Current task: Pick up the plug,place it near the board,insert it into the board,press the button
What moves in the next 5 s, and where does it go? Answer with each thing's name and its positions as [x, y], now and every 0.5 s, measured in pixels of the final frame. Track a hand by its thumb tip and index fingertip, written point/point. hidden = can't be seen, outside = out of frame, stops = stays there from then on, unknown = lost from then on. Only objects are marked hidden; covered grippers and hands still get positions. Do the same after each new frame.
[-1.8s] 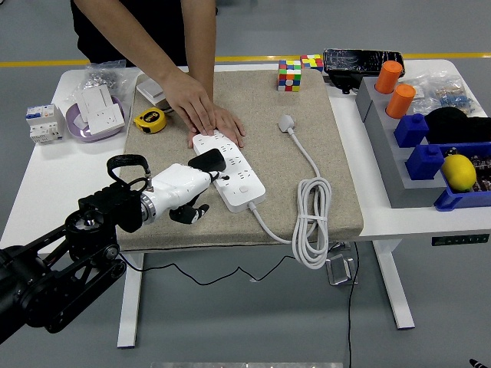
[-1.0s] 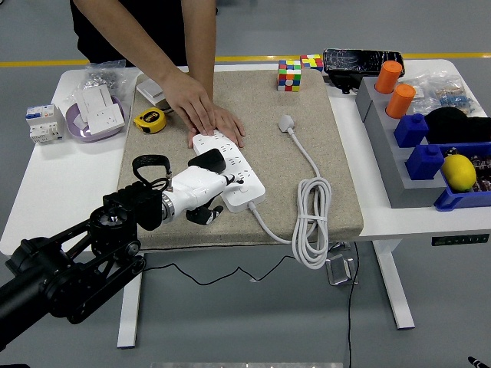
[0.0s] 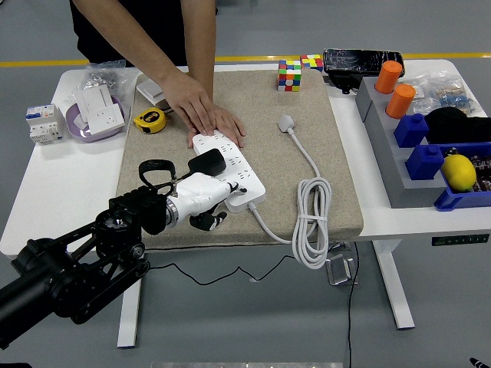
left robot hand: [226, 215]/[245, 190] [228, 212]/[249, 188] [225, 211]/[245, 188] [225, 213]/[246, 190] [224, 215]/[246, 190] [222, 205]/[243, 179] [224, 130]/[235, 114] [229, 117]/[222, 86] [228, 131]/[210, 88] [224, 158]/[213, 112] [222, 179]/[218, 137]

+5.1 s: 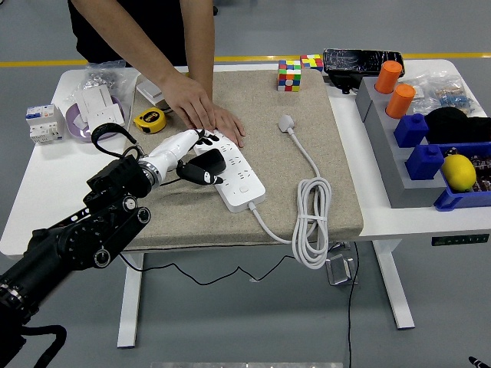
black power adapter plug: [207, 165] [207, 165] [207, 165] [206, 165] [201, 150] [178, 139] [176, 160] [175, 177] [174, 184] stops
left robot hand: [222, 181]/[218, 140] [219, 182]/[214, 144] [213, 174]/[205, 151] [213, 177]/[204, 152] [208, 162]/[199, 137] [186, 152]/[174, 126] [184, 173]/[173, 146] [184, 186]/[175, 160] [186, 188]/[178, 160] [184, 164]/[167, 137] [110, 80]/[113, 72]

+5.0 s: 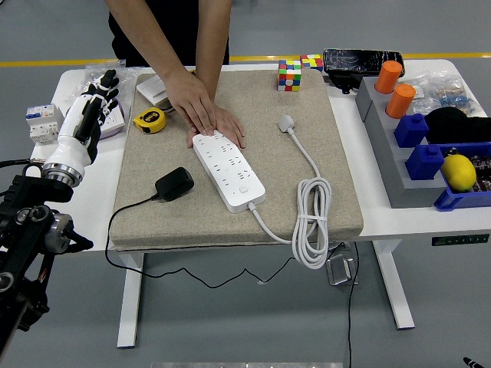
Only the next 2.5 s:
left robot hand: [110, 80]/[113, 72] [20, 96]/[46, 66] [0, 115]/[7, 77] [0, 122]/[1, 83] [0, 121]/[7, 83] [0, 123]/[10, 85]

